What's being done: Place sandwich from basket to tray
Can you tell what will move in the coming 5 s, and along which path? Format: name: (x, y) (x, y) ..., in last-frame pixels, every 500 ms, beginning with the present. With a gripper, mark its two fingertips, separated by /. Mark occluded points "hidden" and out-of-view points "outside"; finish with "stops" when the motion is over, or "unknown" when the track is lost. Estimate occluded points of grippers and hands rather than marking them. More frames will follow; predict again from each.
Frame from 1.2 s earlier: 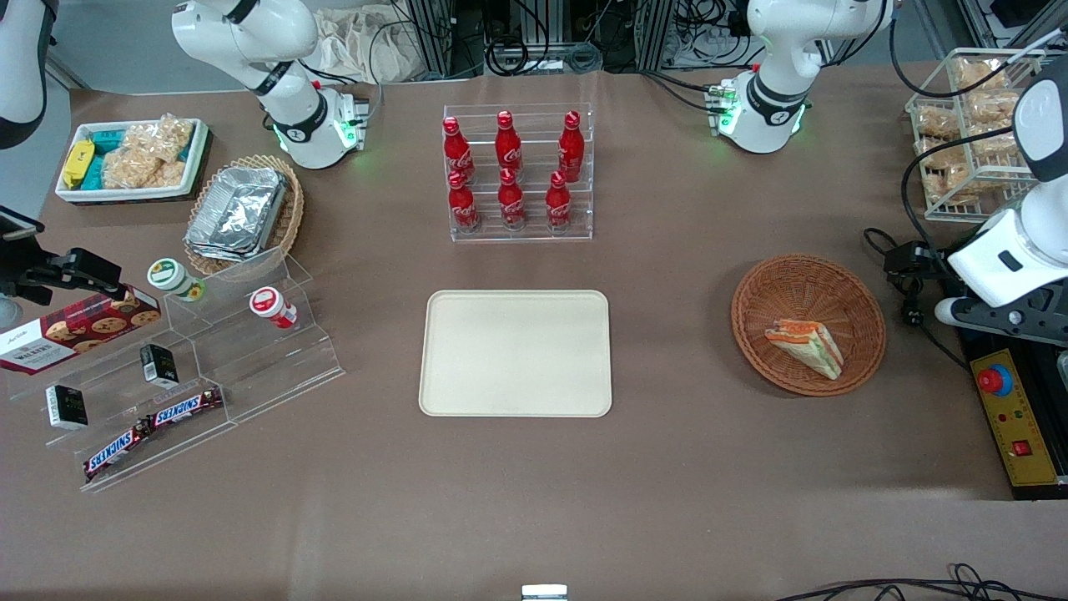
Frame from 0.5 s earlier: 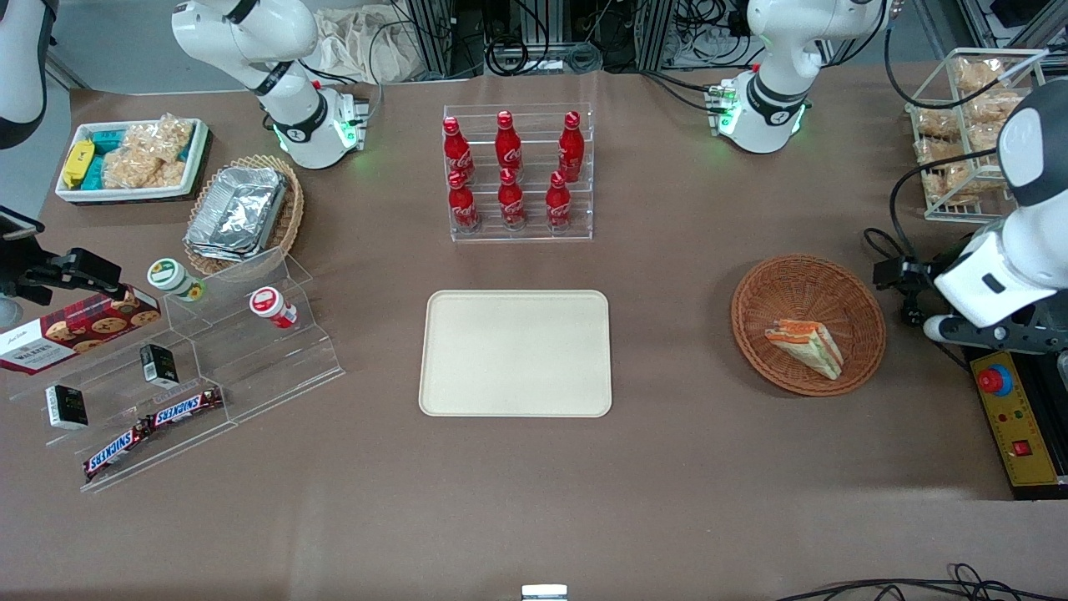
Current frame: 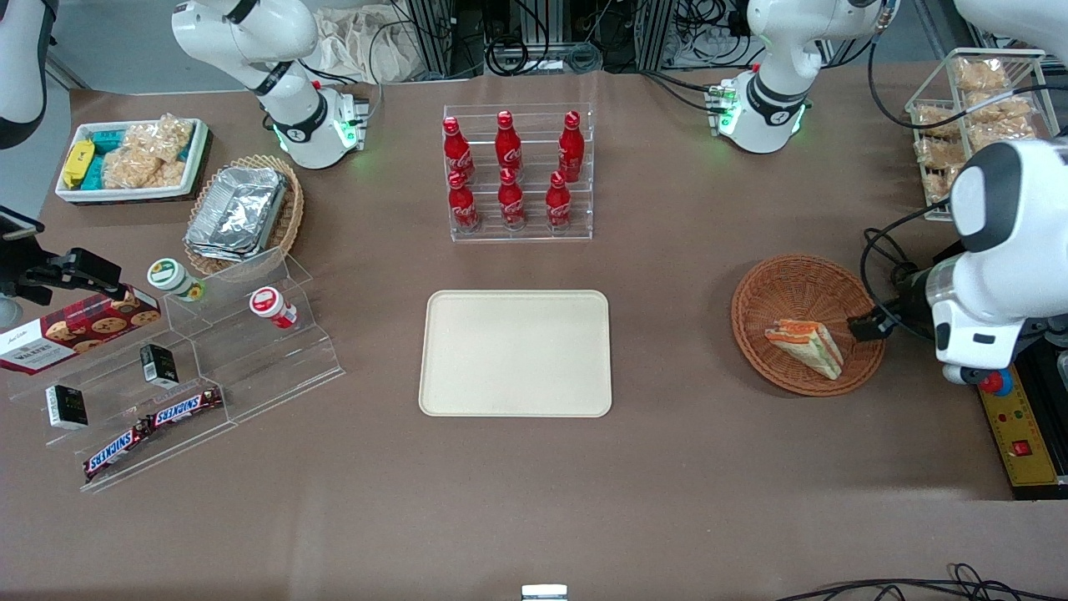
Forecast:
wrapped triangular sandwich: (808, 346) (808, 346) (808, 346) (808, 346) (812, 344) (778, 339) hidden hidden hidden hidden (581, 356)
gripper: (860, 333)/(904, 299) (844, 362)/(853, 314) (832, 370)/(831, 323) (817, 359)/(817, 321) (820, 354)/(821, 337) (810, 345)/(814, 335) (665, 325)/(675, 319) (580, 347)/(590, 344) (579, 350)/(593, 346) (579, 373)/(624, 356) (709, 364)/(762, 341)

